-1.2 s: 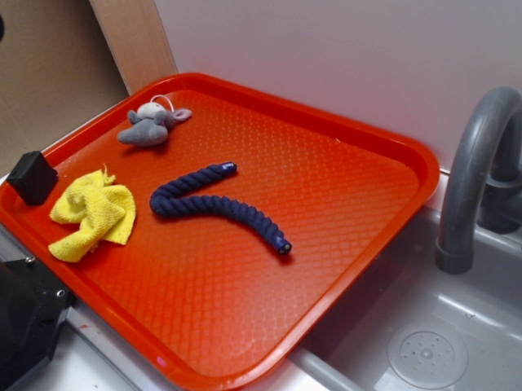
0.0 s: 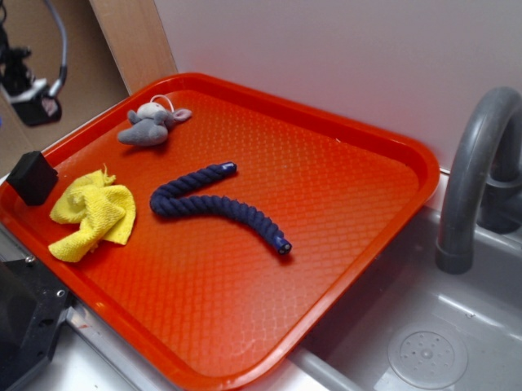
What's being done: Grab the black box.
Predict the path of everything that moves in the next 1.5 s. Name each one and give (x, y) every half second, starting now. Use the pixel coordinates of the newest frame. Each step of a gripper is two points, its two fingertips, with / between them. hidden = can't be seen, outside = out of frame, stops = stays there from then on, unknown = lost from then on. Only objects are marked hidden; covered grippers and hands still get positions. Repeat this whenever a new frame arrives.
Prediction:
robot's right gripper: outside/(37, 123) outside/(31, 140) outside/(32, 140) (11, 179)/(56, 178)

